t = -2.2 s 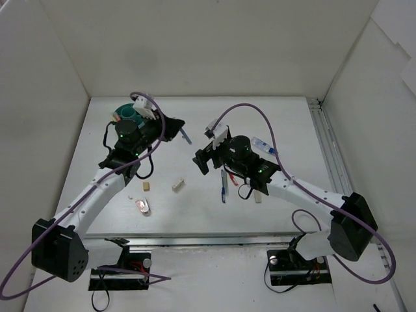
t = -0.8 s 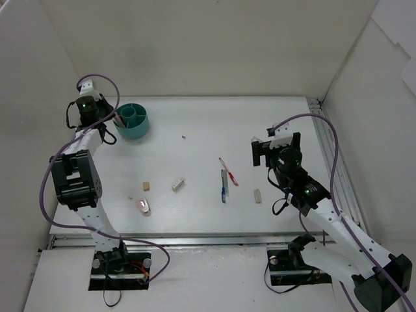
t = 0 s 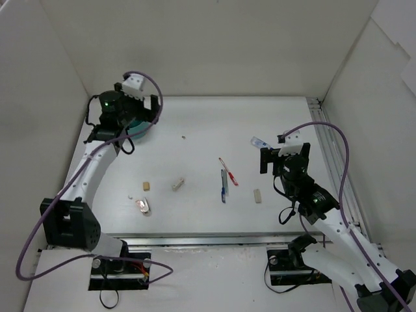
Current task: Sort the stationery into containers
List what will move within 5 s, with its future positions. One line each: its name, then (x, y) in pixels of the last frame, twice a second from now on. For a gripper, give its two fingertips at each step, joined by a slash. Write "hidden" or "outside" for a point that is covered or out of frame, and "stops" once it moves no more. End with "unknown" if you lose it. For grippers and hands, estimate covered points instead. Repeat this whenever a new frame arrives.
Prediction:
robot's left gripper: (137, 99)/(161, 107) (151, 156)/(173, 163) (143, 177)/(167, 179) (192, 167)/(207, 186) (208, 156)/(219, 177) (214, 159)/(225, 179) (212, 165)/(224, 183) (209, 163)/(220, 183) (220, 160)/(226, 184) (227, 171)/(218, 192) (235, 174)/(222, 191)
robot's right gripper: (264, 155)/(291, 152) (261, 163)/(287, 160) (257, 167)/(282, 163) (254, 169)/(279, 165) (260, 171)/(285, 168) (260, 173)/(286, 169) (261, 175)/(286, 171) (261, 175)/(286, 171) (261, 175)/(286, 171) (261, 175)/(286, 172) (292, 166)/(320, 172)

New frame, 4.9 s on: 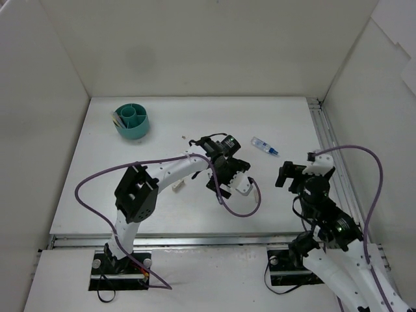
robot's left gripper: (233, 174)/(220, 193) (231, 179)/(223, 190) (230, 182)/(224, 190) (229, 187)/(228, 188) (227, 185)/(226, 187) (160, 90)/(162, 91) (121, 93)/(123, 92) (114, 101)/(115, 100) (113, 110)/(115, 109) (108, 111)/(124, 104) (178, 111)/(195, 130)
robot's right gripper: (280, 168)/(308, 170) (290, 166)/(318, 173) (287, 166)/(314, 172) (286, 166)/(314, 172) (288, 166)/(316, 172) (291, 164)/(319, 172) (282, 158)/(309, 164) (281, 154)/(308, 160) (281, 153)/(308, 160) (282, 155)/(309, 161) (267, 160)/(293, 161)

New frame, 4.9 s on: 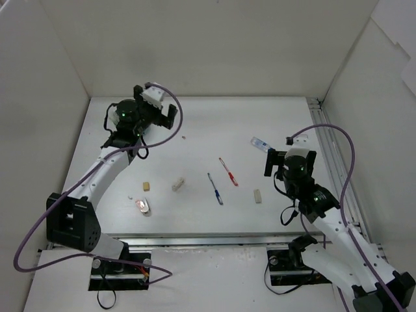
blue pen: (215, 189) (215, 189) (215, 189) (215, 189) (215, 189) (215, 189) (215, 189) (214, 189) (210, 186) (181, 134) (134, 96)
robot's left gripper: (155, 98)/(178, 110) (192, 152)/(206, 173) (214, 168)/(222, 190) (218, 128)/(226, 153) (221, 142)/(218, 167) (220, 173)/(210, 192) (222, 184)/(215, 197) (222, 194)/(219, 199) (219, 194)/(219, 195) (181, 115)/(183, 116) (132, 85)/(134, 85)
robot's right gripper: (270, 161)/(297, 162) (258, 159)/(282, 161) (254, 156)/(277, 158) (265, 151)/(288, 155) (268, 153)/(291, 157) (267, 156)/(290, 161) (267, 156)/(290, 161) (267, 157)/(290, 161) (270, 157)/(294, 162) (273, 155)/(297, 160) (275, 155)/(299, 160)

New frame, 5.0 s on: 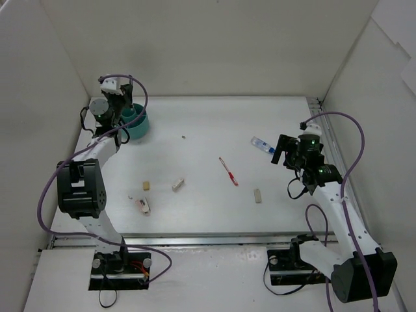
blue pen: (131, 94) (134, 103) (138, 117) hidden (142, 118) (142, 118) (142, 118) (142, 118) (142, 118) hidden hidden
red pen: (229, 172) (229, 172) (229, 172) (229, 172) (229, 172) (229, 172) (229, 172) hidden (220, 177) (203, 148) (183, 116)
robot's left gripper: (131, 85)/(133, 85) (134, 94)/(136, 94) (128, 106)/(139, 106) (148, 89)/(169, 103) (218, 125)/(214, 149) (229, 153)/(221, 172) (232, 165)/(227, 177) (235, 178)/(230, 185) (228, 184)/(227, 186) (234, 170)/(233, 172) (189, 107)/(190, 109)
robot's right gripper: (275, 155)/(299, 160) (276, 155)/(300, 161) (276, 156)/(300, 161) (275, 155)/(299, 160) (272, 160)/(295, 164) (275, 164)/(299, 168) (274, 165)/(299, 169) (275, 167)/(299, 171) (275, 167)/(299, 171) (276, 165)/(301, 169) (277, 164)/(302, 168)

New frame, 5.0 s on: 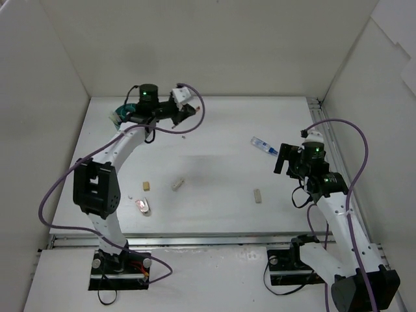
red pen: (186, 118) (150, 100) (141, 104) (140, 113) (142, 116) stops
robot's left gripper: (194, 111)/(195, 113) (150, 85)/(152, 86) (143, 92)/(145, 92) (138, 107)/(145, 109) (125, 101)/(146, 103) (134, 157)/(159, 152) (127, 181)/(150, 173) (135, 186)/(152, 180) (140, 189)/(149, 186) (142, 178)/(146, 177) (125, 100)/(130, 99)
robot's right gripper: (277, 164)/(302, 168) (279, 164)/(304, 169) (279, 161)/(304, 167) (281, 160)/(306, 166) (280, 163)/(305, 168) (269, 171)/(293, 176) (258, 176)/(281, 179) (258, 175)/(282, 178) (263, 172)/(287, 176) (266, 170)/(291, 174) (267, 160)/(291, 163)

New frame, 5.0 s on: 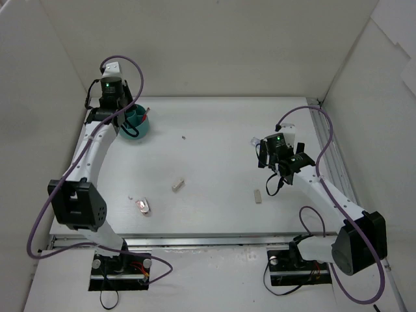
flat grey-beige eraser: (257, 196) (257, 196) (257, 196) (257, 196) (257, 196) (258, 196) (255, 192) (230, 167) (213, 160) (204, 155) (190, 143)
robot's left gripper: (126, 102)/(130, 101) (139, 97)/(142, 97) (136, 107)/(140, 106) (131, 107)/(143, 105) (127, 107)/(152, 104) (136, 143)/(159, 140) (132, 145)/(156, 141) (179, 149)/(195, 152) (195, 148)/(210, 150) (204, 148)/(205, 148) (183, 130)/(185, 130)
robot's right gripper: (267, 161)/(292, 163) (267, 158)/(292, 159) (267, 158)/(291, 159) (265, 158)/(289, 160) (252, 184)/(275, 186) (255, 199)/(266, 199) (255, 198)/(258, 198) (230, 169)/(233, 168) (210, 162)/(213, 160) (207, 160)/(210, 158) (203, 159)/(223, 148)

